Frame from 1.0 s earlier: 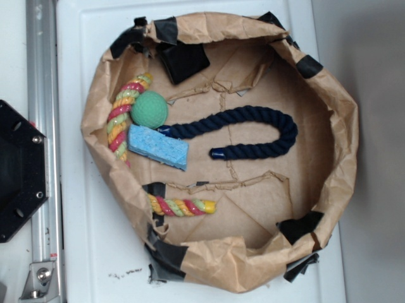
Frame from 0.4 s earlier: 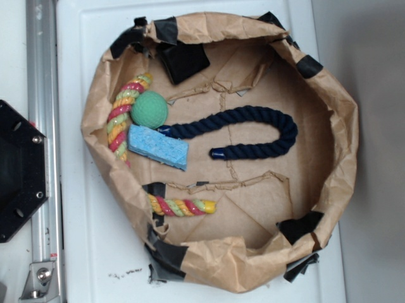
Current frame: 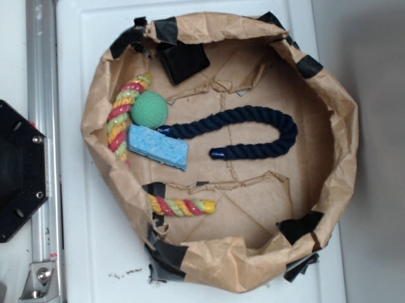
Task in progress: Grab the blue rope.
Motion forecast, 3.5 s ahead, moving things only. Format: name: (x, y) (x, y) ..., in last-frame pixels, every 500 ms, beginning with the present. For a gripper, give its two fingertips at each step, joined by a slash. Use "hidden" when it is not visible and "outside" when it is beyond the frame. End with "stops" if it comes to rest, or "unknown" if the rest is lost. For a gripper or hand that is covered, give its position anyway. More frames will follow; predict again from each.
black robot gripper: outside outside (123, 174)/(130, 123) (224, 150)/(229, 106) (233, 174)/(238, 130) (233, 176)/(238, 133) (233, 177)/(238, 136) (233, 178)/(238, 138)

